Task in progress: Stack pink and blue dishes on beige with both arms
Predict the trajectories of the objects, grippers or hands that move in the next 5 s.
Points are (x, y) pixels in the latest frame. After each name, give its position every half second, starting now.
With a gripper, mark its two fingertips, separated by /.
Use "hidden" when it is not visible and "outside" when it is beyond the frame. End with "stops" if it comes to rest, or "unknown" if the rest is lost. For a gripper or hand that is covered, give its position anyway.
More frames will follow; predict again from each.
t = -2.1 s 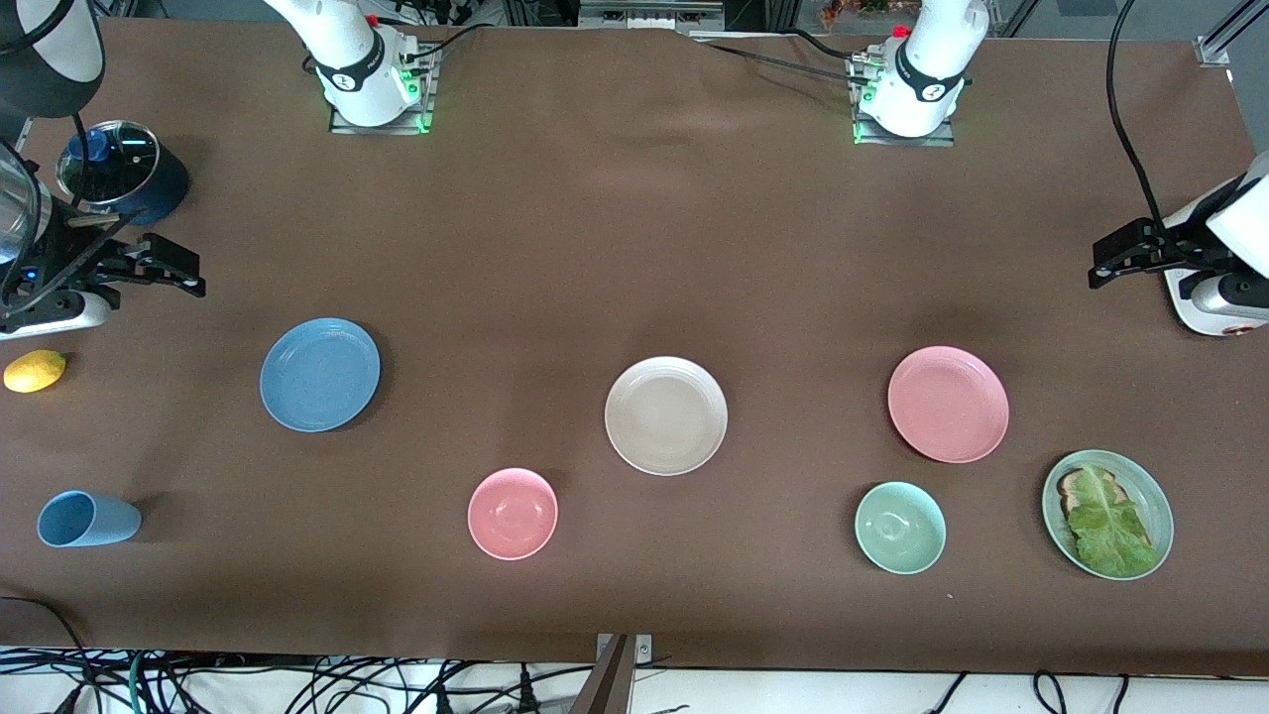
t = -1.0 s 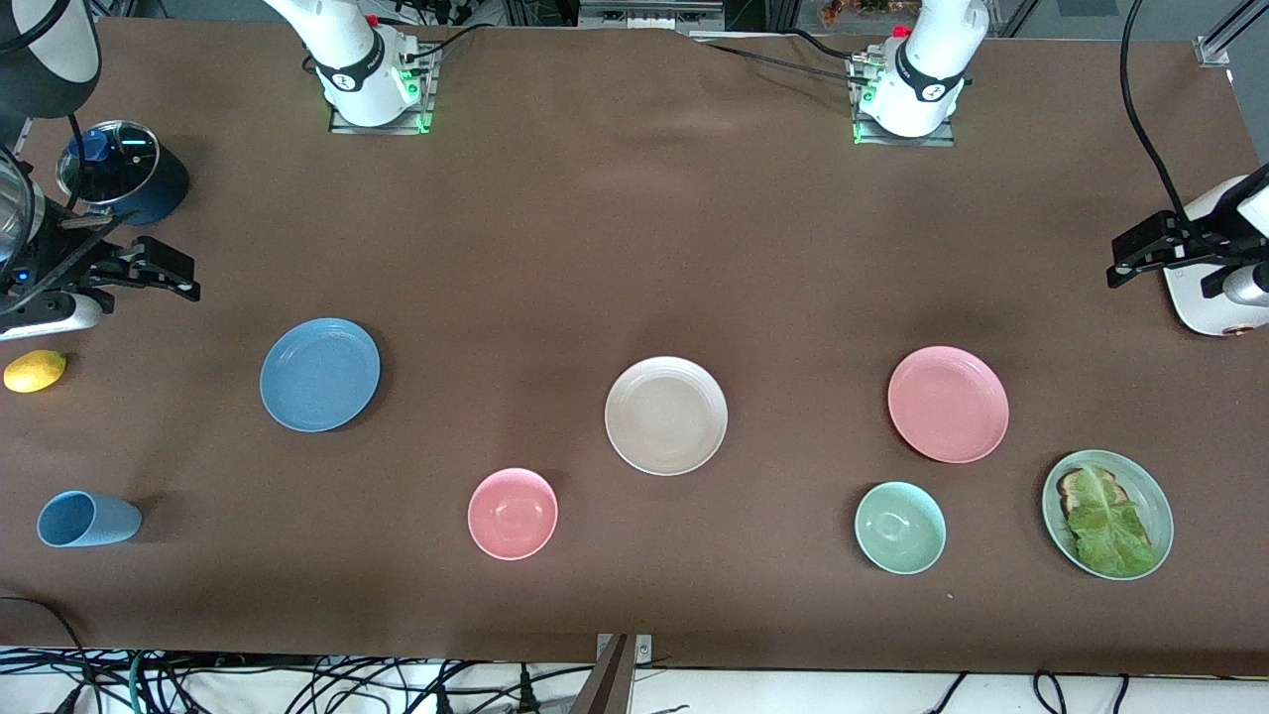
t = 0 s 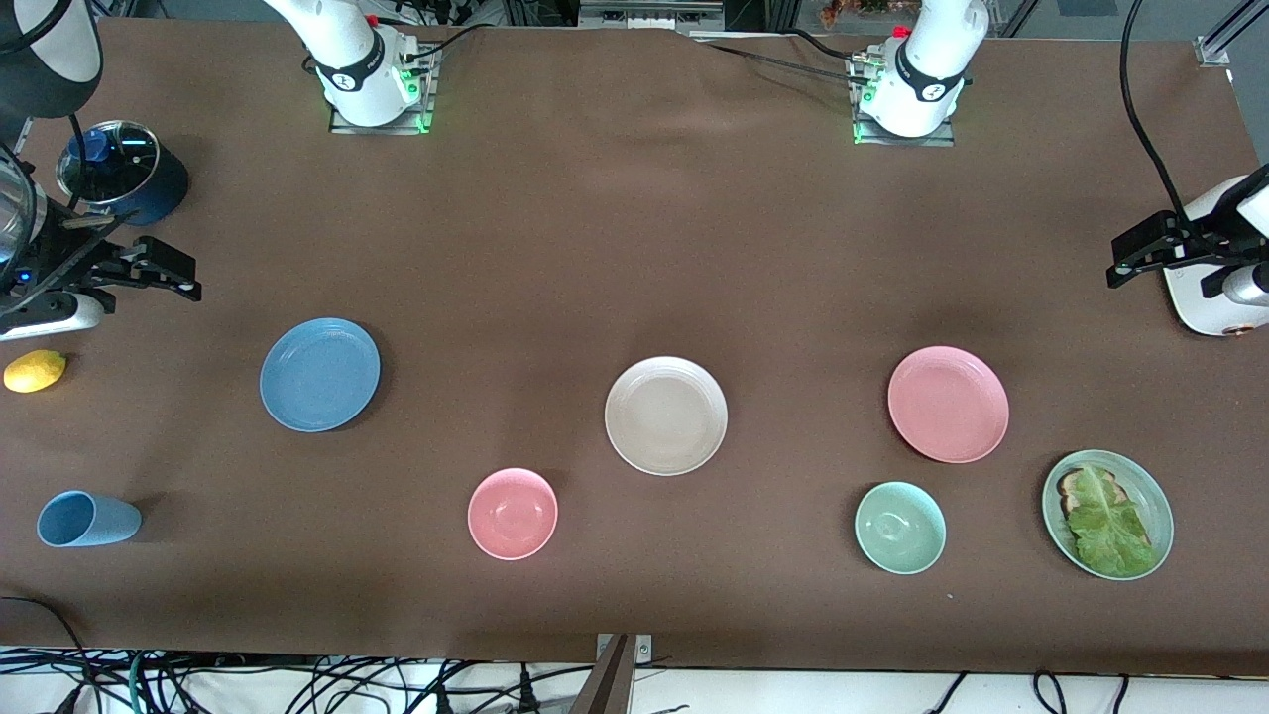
robot's left gripper: (1113, 279)/(1201, 288) (1112, 279)/(1201, 288) (1112, 279)/(1200, 288) (1109, 279)/(1197, 289) (1104, 280)/(1191, 290) (1103, 280)/(1190, 290) (1103, 280)/(1190, 290) (1102, 280)/(1190, 291) (1093, 278)/(1179, 289) (1076, 290)/(1156, 300) (1042, 355)/(1107, 359)

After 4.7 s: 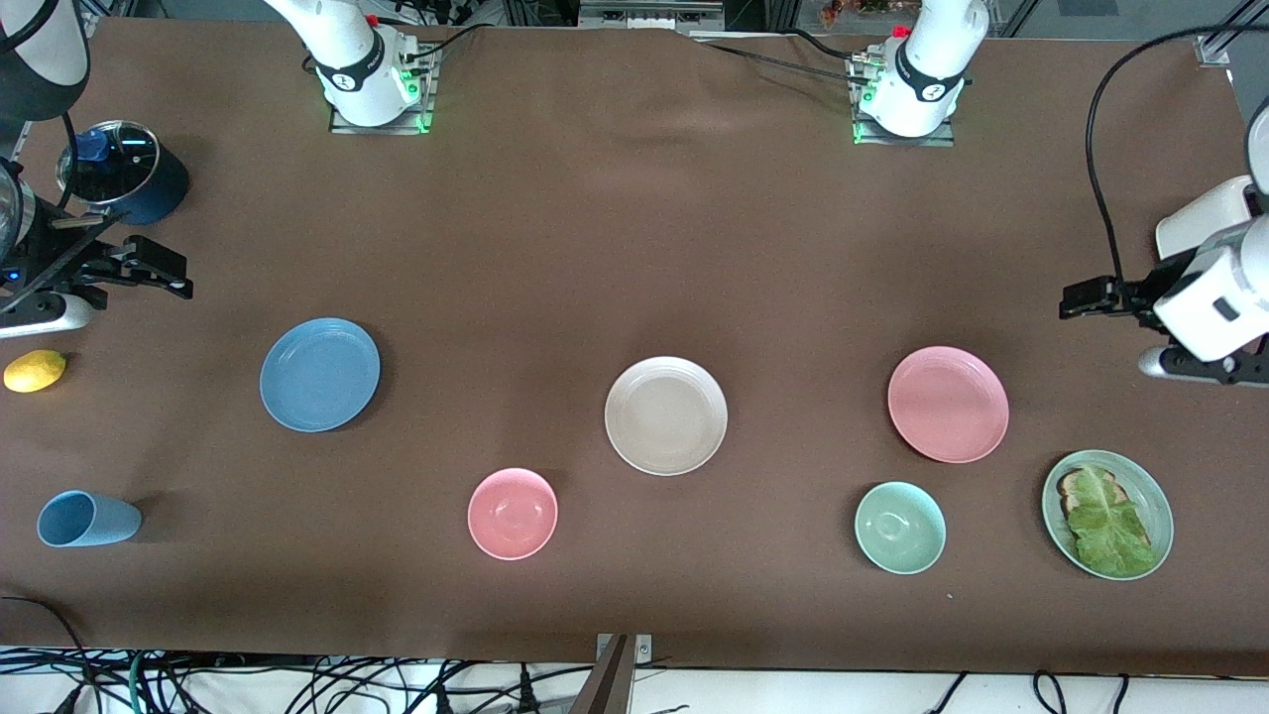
pink plate: (948, 405) (948, 405) (948, 405) (948, 405) (945, 399) (947, 376) (923, 361) (830, 368) (728, 386) (685, 394) (672, 407)
robot's left gripper: (1063, 314)/(1137, 321) (1029, 365)/(1092, 368) (1016, 401)/(1069, 409) (978, 395)/(1027, 404) (979, 388)/(1007, 393) (996, 390)/(1000, 390) (1014, 356)/(1017, 357) (887, 358)/(890, 358) (776, 379)/(779, 378) (733, 377)/(736, 377) (728, 390)/(737, 389)
robot's right gripper: (108, 302)/(186, 292) (110, 298)/(188, 288) (111, 302)/(187, 292) (145, 324)/(215, 312) (154, 332)/(223, 321) (195, 354)/(256, 346) (204, 375)/(260, 367) (213, 382)/(268, 375) (216, 381)/(271, 374) (235, 379)/(286, 372) (240, 380)/(290, 373)

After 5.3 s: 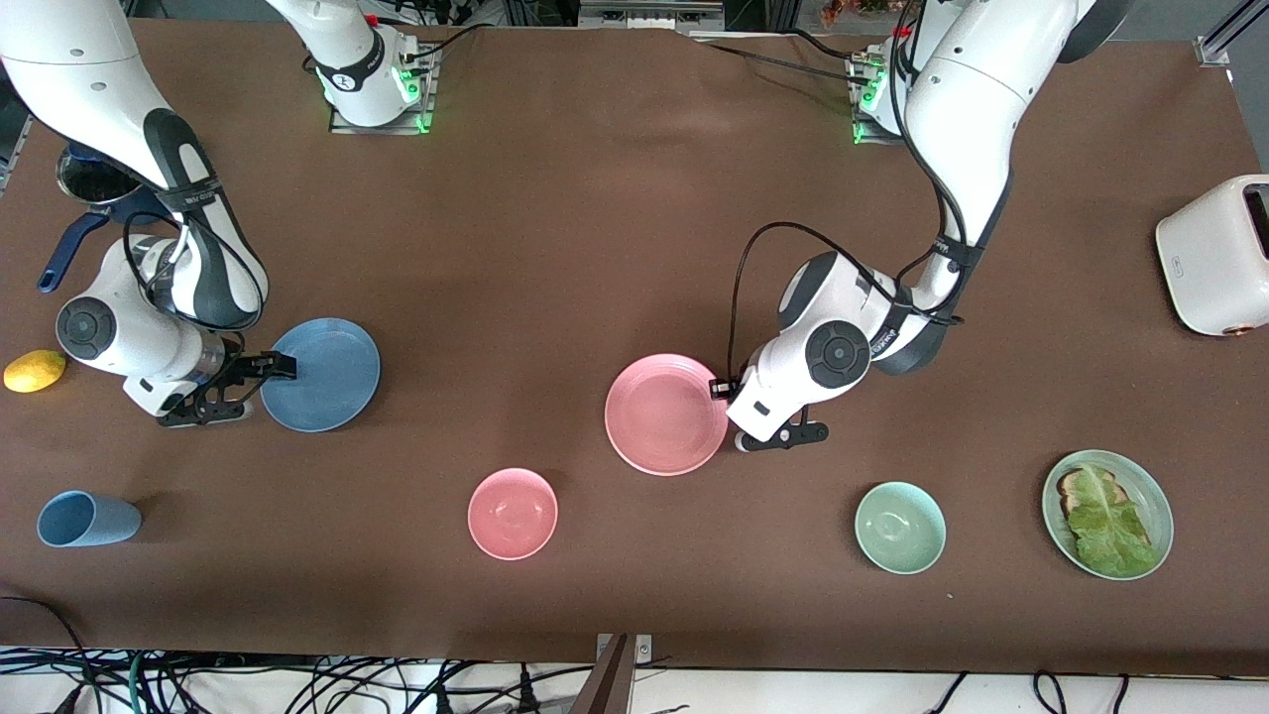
blue plate: (319, 375) (319, 375) (320, 376) (323, 383) (345, 392) (426, 394) (535, 394) (630, 409) (661, 421) stops
robot's left gripper: (721, 392)/(748, 389) (752, 402)/(805, 392) (825, 402)/(882, 392) (927, 392)/(988, 388) (1014, 364)/(1079, 365) (1081, 315)/(1155, 311) (1081, 277)/(1164, 277) (1081, 255)/(1163, 256) stops
robot's right gripper: (242, 379)/(290, 374) (255, 379)/(283, 376) (264, 381)/(270, 380) (263, 389)/(267, 388) (266, 401)/(269, 400) (352, 400)/(354, 399) (474, 384)/(478, 384) (574, 391)/(578, 392) (605, 400)/(607, 400) stops

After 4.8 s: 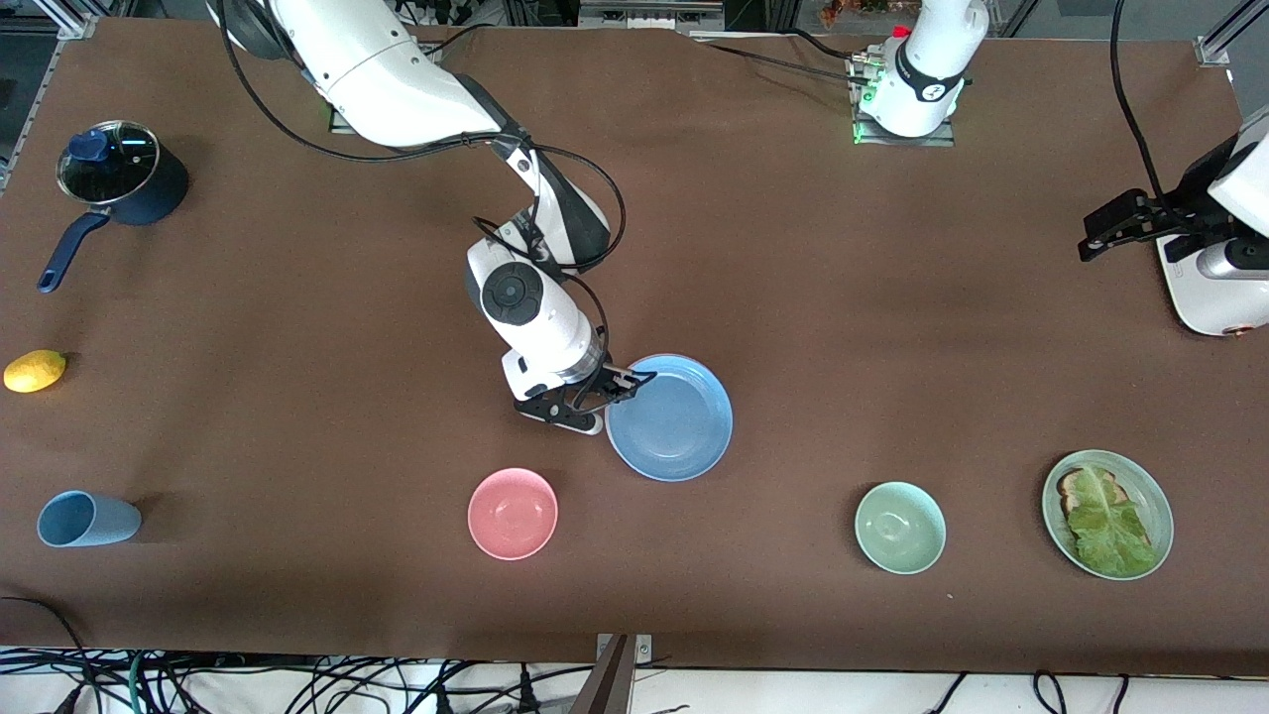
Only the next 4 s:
robot's right gripper: (613, 396)/(616, 396) (604, 397)/(617, 400) (569, 403)/(615, 416) (487, 384)/(544, 393) (333, 327)/(399, 328) (203, 281)/(274, 275) (168, 273)/(242, 267) stops

